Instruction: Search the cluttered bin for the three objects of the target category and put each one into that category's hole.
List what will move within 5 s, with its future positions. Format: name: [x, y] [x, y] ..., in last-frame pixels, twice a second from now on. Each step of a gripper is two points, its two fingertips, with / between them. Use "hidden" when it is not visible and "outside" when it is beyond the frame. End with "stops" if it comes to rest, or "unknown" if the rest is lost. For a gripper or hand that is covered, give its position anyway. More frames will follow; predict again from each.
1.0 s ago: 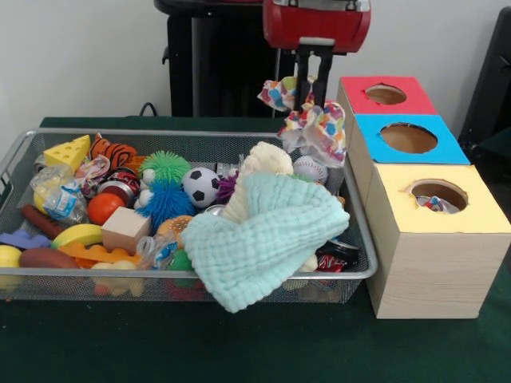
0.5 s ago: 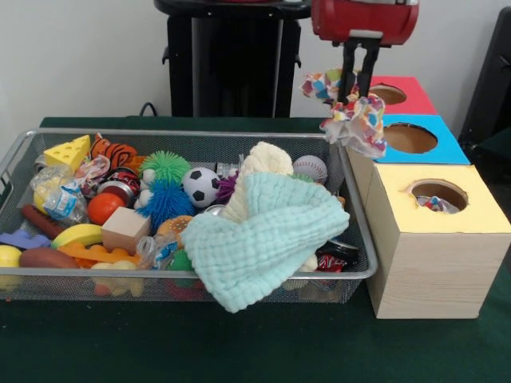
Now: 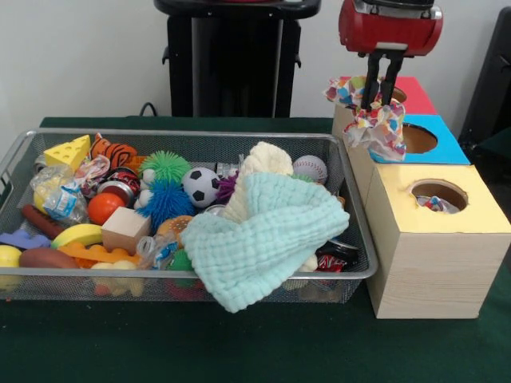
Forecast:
crumpled colorful polka-dot paper: [370, 119] [377, 128] [398, 132] [443, 137] [455, 148] [424, 166] [412, 175] [418, 179] [441, 164] [456, 161] [438, 176]
gripper: [370, 109]/[370, 109] [375, 124]/[375, 124] [402, 136]/[402, 136] [442, 130]/[442, 130] [455, 137]/[455, 137] [416, 157]/[416, 157] [397, 175]/[397, 175] [408, 184]/[408, 184] [440, 166]/[440, 166] [468, 155]/[468, 155] [418, 185]/[418, 185]

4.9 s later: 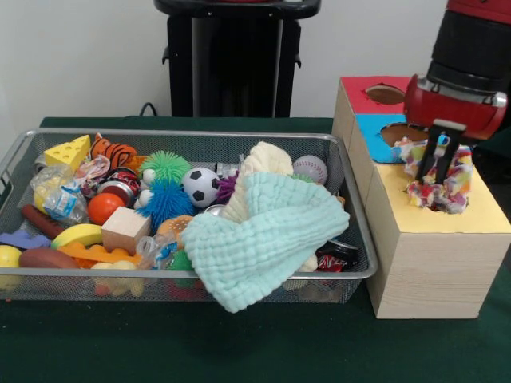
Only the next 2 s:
gripper: [428, 179]/[428, 179] [409, 190]/[409, 190] [409, 192]/[409, 192] [415, 195]/[411, 194] [442, 202]/[409, 194]

